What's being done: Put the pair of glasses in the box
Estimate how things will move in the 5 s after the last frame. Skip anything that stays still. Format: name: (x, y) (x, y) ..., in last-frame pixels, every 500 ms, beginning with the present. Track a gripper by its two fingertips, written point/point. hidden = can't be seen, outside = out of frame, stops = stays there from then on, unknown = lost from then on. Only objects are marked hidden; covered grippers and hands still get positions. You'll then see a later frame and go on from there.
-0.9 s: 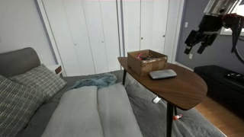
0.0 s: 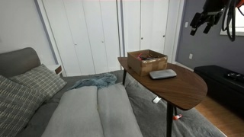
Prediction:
gripper: (205, 34)/(192, 35) (202, 29)/(190, 31) (198, 30)/(187, 31) (185, 42)/(177, 41) (177, 52)/(171, 49) (176, 53)/(170, 50) (171, 55)/(165, 53) (163, 59)/(160, 58) (159, 60)/(156, 59) (158, 60)/(158, 60) (163, 42)/(163, 42)

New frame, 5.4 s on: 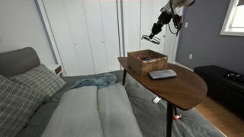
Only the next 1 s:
black-framed glasses: (151, 40) (139, 46) (143, 56)
gripper: (150, 39)/(150, 39) (138, 46)/(138, 46) (145, 51)/(145, 50)

